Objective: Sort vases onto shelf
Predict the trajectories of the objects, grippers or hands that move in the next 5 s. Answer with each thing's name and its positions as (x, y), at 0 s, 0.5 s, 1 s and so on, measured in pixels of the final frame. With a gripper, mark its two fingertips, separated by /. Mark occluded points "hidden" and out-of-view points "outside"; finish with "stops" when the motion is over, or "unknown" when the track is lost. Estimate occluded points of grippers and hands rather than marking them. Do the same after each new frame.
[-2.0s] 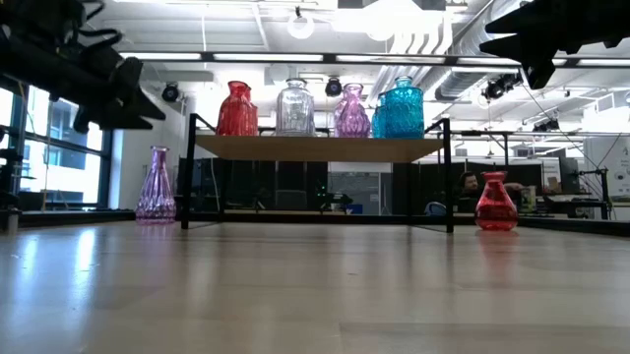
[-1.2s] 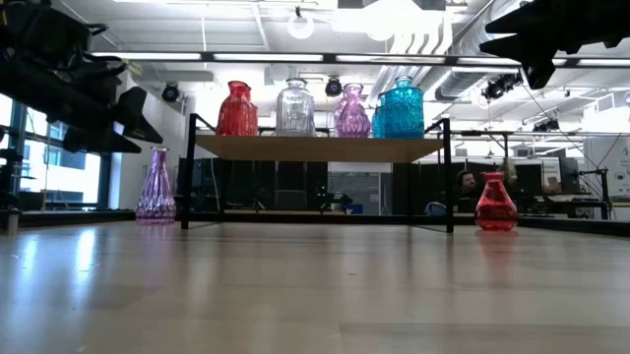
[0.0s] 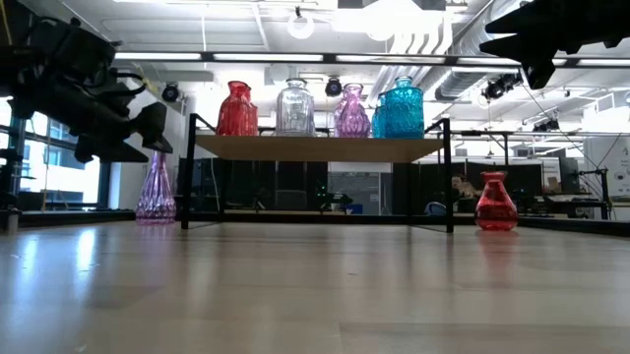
tall purple glass vase: (156, 188) (156, 188) (160, 188) (166, 188) (170, 154) (173, 120) (177, 78) (185, 16) (218, 3) (255, 2) (294, 5)
robot's left gripper: (153, 159)/(174, 151) (160, 160)/(179, 153) (165, 158)/(175, 154) (169, 157)/(176, 154) (175, 140)/(181, 137) (181, 105)/(186, 102) (175, 54)/(180, 51) outside outside outside outside

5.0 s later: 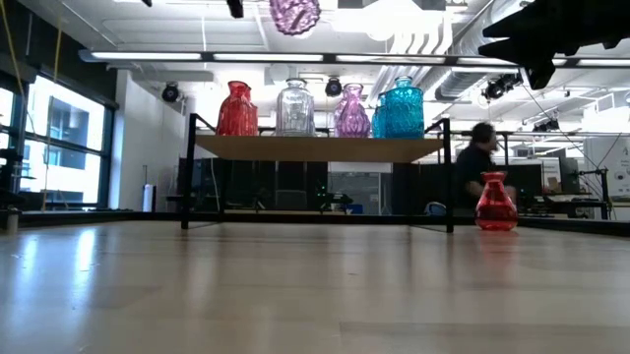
tall purple glass vase: (294, 5) (314, 5) (345, 4) (368, 8) (375, 11) stops
robot's right gripper: (481, 37)/(478, 50) (481, 37)/(478, 51) (481, 37)/(478, 52) (486, 29)/(479, 73) (488, 26)/(479, 74) (477, 19)/(477, 74) outside/(450, 4) outside outside outside/(356, 2) outside

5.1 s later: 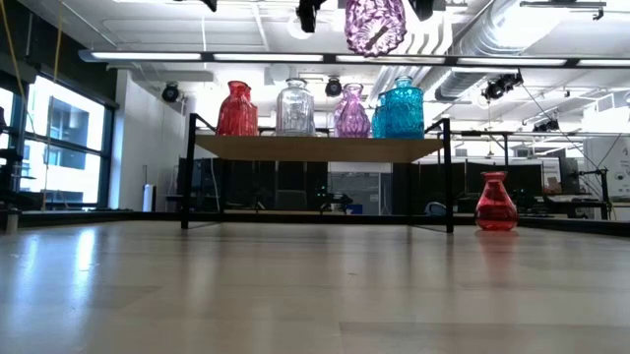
tall purple glass vase: (375, 16) (373, 16) (372, 16) (376, 15) (389, 16) (378, 33) (361, 54) (356, 81) (359, 98) (359, 102) (357, 103)
robot's right gripper: outside outside outside outside outside outside (348, 17)/(358, 23) (341, 52)/(352, 55) (348, 68)/(358, 69) (350, 74)/(361, 77) (347, 79)/(358, 82)

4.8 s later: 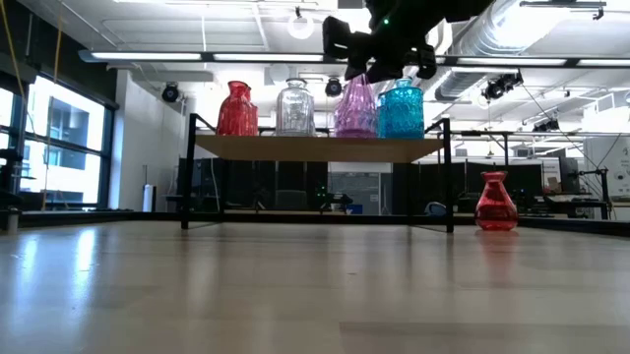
robot's right gripper: (349, 78)/(359, 81) (347, 81)/(358, 83) (346, 82)/(356, 85) (345, 82)/(356, 85) (345, 83)/(355, 85) (343, 82)/(359, 86) (342, 80)/(358, 85) (341, 74)/(361, 79) (345, 59)/(365, 65) (348, 45)/(368, 51) (366, 24)/(386, 29)

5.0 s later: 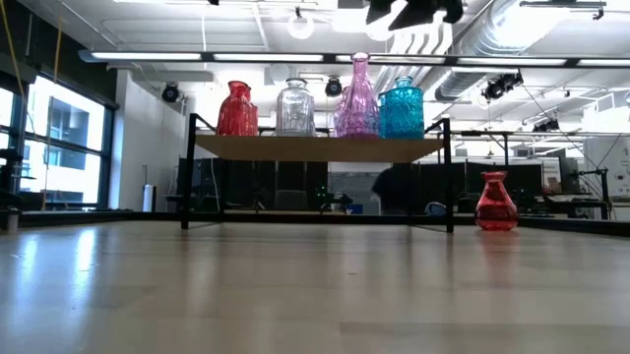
robot's right gripper: (366, 24)/(386, 29) (376, 53)/(396, 58) (370, 68)/(391, 72) (364, 67)/(384, 73) (376, 56)/(396, 61) (419, 45)/(437, 52) (477, 89)/(493, 93) (486, 124)/(498, 126) (481, 154)/(491, 156) (481, 173)/(492, 176) (487, 175)/(494, 176)

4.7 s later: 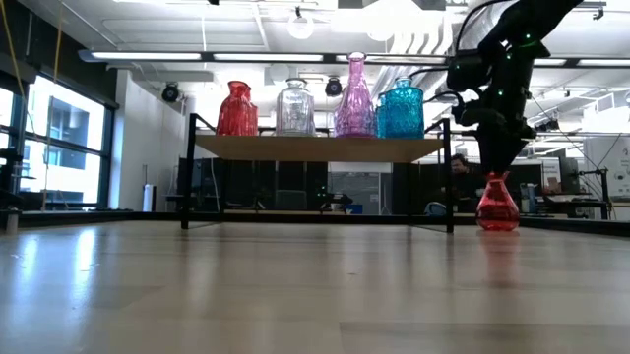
round red glass vase: (497, 203) (502, 203) (507, 202) (514, 199) (522, 198) (527, 197) (529, 197) (530, 197) (517, 198) (503, 198) (493, 198)
tall teal glass vase: (404, 109) (404, 109) (404, 109) (403, 109) (402, 109) (396, 122) (382, 157) (368, 192) (365, 199) stops
robot's right gripper: (483, 174)/(494, 176) (490, 175)/(494, 176) (499, 176)/(499, 176) (514, 166)/(514, 166) (516, 165)/(516, 165) (522, 160)/(522, 160) (518, 159)/(518, 159) (525, 156)/(525, 156) (516, 157)/(516, 157) (491, 160)/(491, 160) (479, 162)/(479, 162)

